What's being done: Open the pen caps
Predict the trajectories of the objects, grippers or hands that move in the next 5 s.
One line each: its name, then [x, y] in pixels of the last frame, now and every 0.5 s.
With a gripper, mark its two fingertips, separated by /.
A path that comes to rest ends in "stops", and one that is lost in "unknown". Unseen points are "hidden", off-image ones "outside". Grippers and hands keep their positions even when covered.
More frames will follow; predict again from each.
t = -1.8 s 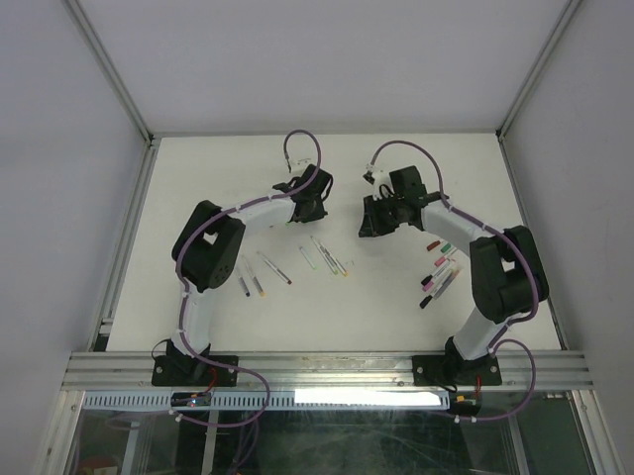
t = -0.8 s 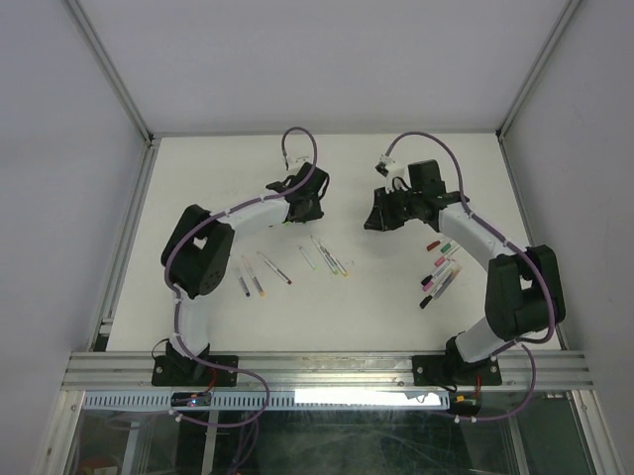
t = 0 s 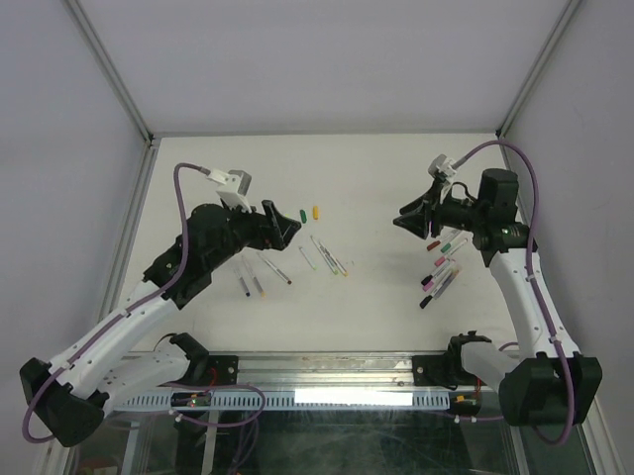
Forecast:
white marker body with brown tip: [449, 237] hidden hidden [449, 238] [448, 238] [446, 237] [423, 237] [394, 237] [383, 238] [385, 239] [387, 247]
brown pen cap: [433, 245] hidden hidden [433, 246] [432, 246] [429, 245] [406, 244] [376, 244] [365, 246] stops
robot's left gripper: [272, 218]/[299, 223] [255, 228]/[282, 238] [261, 249]/[287, 258] [264, 249]/[288, 259] [263, 248]/[287, 259] [263, 248]/[288, 259] [263, 248]/[288, 259] [262, 247]/[286, 258] [263, 246]/[287, 257] [265, 247]/[289, 257] [283, 253]/[302, 261]
robot's right gripper: [394, 219]/[399, 211] [392, 244]/[398, 215] [410, 260]/[410, 232] [449, 247]/[446, 229] [436, 249]/[432, 238] [432, 246]/[430, 240] [413, 242]/[412, 239] [362, 251]/[359, 242] [382, 247]/[380, 238] [390, 239]/[389, 237] [390, 246]/[390, 246]

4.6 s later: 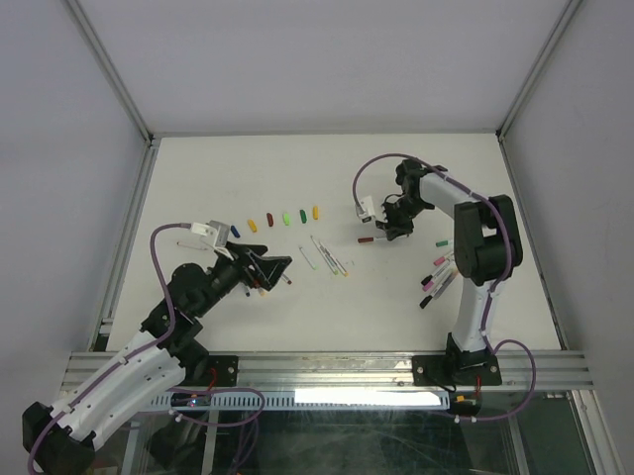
white marker body with brown tip: [385, 238] [387, 250] [379, 249] [376, 244] [374, 241] [373, 240] [370, 239] [362, 246] [353, 259] stops
brown pen cap: [366, 239] [365, 246] [356, 242] [355, 234] [354, 229] [354, 227] [352, 222] [343, 226] [335, 238] stops
robot's left gripper: [266, 247]/[290, 257] [290, 253]/[307, 257] [318, 239]/[334, 229] [336, 228]/[349, 216] [347, 228]/[360, 216] [357, 226]/[359, 224] [358, 221]/[359, 220] [349, 227]/[350, 228] [340, 239]/[341, 240] [343, 241]/[344, 242] [339, 234]/[344, 238]
robot's right gripper: [390, 238]/[390, 238] [388, 250]/[388, 249] [379, 249]/[379, 249] [377, 243]/[377, 243] [374, 240]/[374, 240] [373, 239]/[373, 238] [376, 235]/[379, 227] [370, 229]/[375, 210] [355, 269]/[354, 254] [346, 265]/[346, 264] [346, 265]/[346, 265]

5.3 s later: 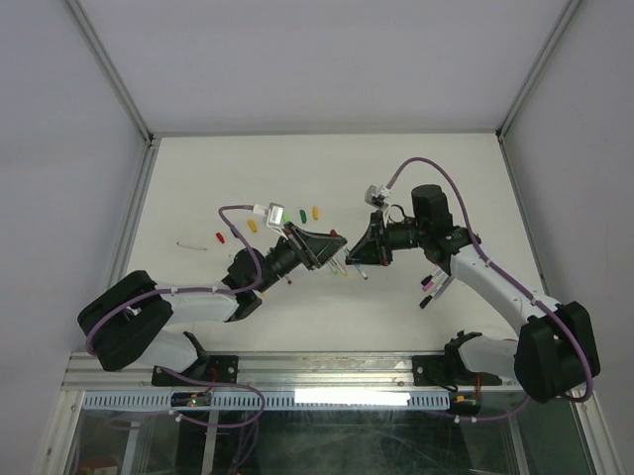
brown pen cap: [336, 236] [337, 231] [337, 231] [336, 231] [308, 214] [279, 197] [281, 213] [286, 217] [294, 217] hidden hidden
robot's left gripper: [341, 236]/[345, 238] [342, 234]/[345, 234] [343, 231]/[345, 232] [342, 230]/[343, 231] [292, 168]/[293, 167] [288, 198]/[289, 198] [288, 217]/[289, 217] [292, 223]/[293, 222] [300, 223]/[301, 222] [317, 216]/[319, 215] [329, 213]/[331, 213]
robot's right gripper: [345, 259]/[346, 259] [346, 255]/[346, 255] [346, 255]/[346, 254] [345, 255]/[345, 254] [343, 260]/[343, 259] [349, 251]/[349, 251] [348, 256]/[348, 255] [345, 255]/[350, 253] [343, 257]/[350, 254] [344, 251]/[351, 249] [354, 238]/[361, 235]

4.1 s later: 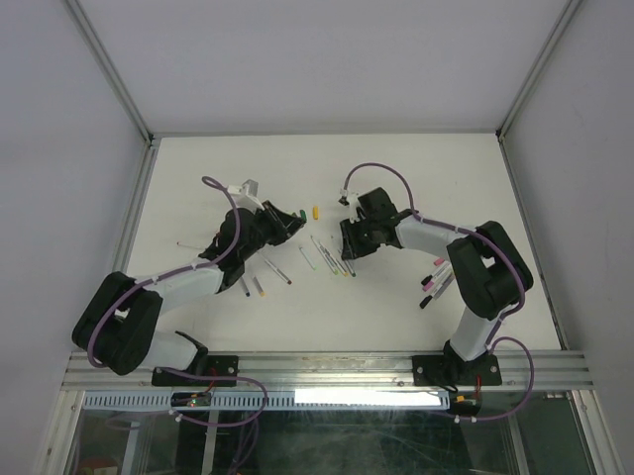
brown pen cap: [295, 217] hidden hidden hidden hidden hidden hidden [326, 216] stops
white marker with green cap: hidden hidden hidden [458, 239] [458, 239] [458, 239] [458, 239] [458, 239] [458, 239] [457, 239] [446, 234]
robot's left gripper: [303, 221]/[304, 221] [322, 216]/[323, 215] [329, 213]/[330, 213] [322, 217]/[325, 217] [321, 217]/[326, 217] [328, 215]/[336, 215] [306, 224]/[322, 226] [282, 239]/[308, 252] [278, 243]/[302, 257] stops
robot's right gripper: [343, 257]/[350, 255] [345, 250]/[351, 248] [358, 234]/[364, 231] [362, 230]/[369, 228] [362, 229]/[369, 227] [365, 224]/[372, 222] [391, 223]/[396, 218] [412, 219]/[416, 201] [449, 239]/[446, 224] [452, 242]/[450, 232] [449, 240]/[448, 236]

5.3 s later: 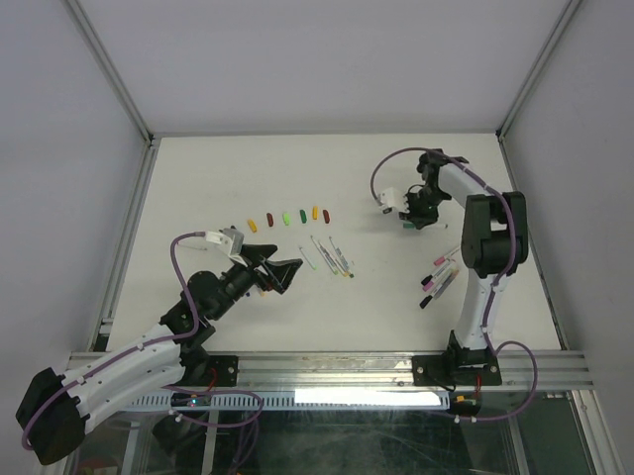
white marker with green cap: [425, 226] [402, 229] [390, 231] [388, 234] [384, 238] [383, 240] [384, 240] [385, 237] [380, 237] stops
robot's left gripper: [276, 246]/[300, 259] [273, 245]/[298, 257] [277, 247]/[301, 258] [293, 250]/[313, 257] [323, 234]/[338, 232] [332, 228]/[348, 221] [322, 226]/[338, 218] [339, 233]/[353, 223] [356, 230]/[370, 218] [361, 229]/[369, 222] [366, 223]/[368, 221]
robot's right gripper: [417, 228]/[417, 225] [383, 233]/[384, 228] [398, 233]/[400, 226] [397, 233]/[397, 232] [390, 240]/[390, 239] [388, 244]/[390, 242] [388, 243]/[389, 241] [390, 240]/[390, 240] [384, 240]/[384, 240] stops

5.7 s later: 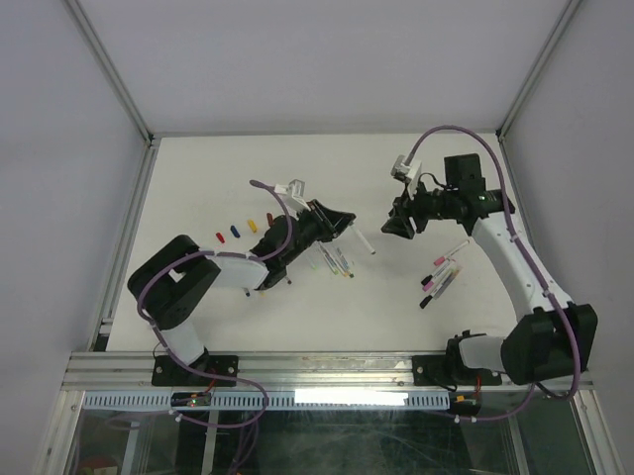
white marker with green cap: [361, 236] [345, 244] [339, 248] [337, 252] [339, 253] [339, 254] [338, 255] [340, 258] [346, 261] stops
robot's left gripper: [352, 216]/[354, 216] [334, 224]/[336, 224] [330, 228]/[332, 229] [331, 232]/[333, 233] [334, 233]/[335, 236] [334, 235]/[336, 238] [334, 237]/[336, 239] [337, 239]/[338, 242] [345, 241]/[345, 243] [351, 237]/[352, 239] [352, 233]/[353, 235]
robot's right gripper: [383, 228]/[389, 216] [376, 235]/[381, 217] [372, 252]/[373, 233] [371, 256]/[372, 236] [371, 260]/[372, 238] [371, 262]/[372, 241] [371, 262]/[372, 241] [371, 262]/[372, 240] [358, 274]/[356, 255] [347, 269]/[347, 258] [346, 266]/[346, 261]

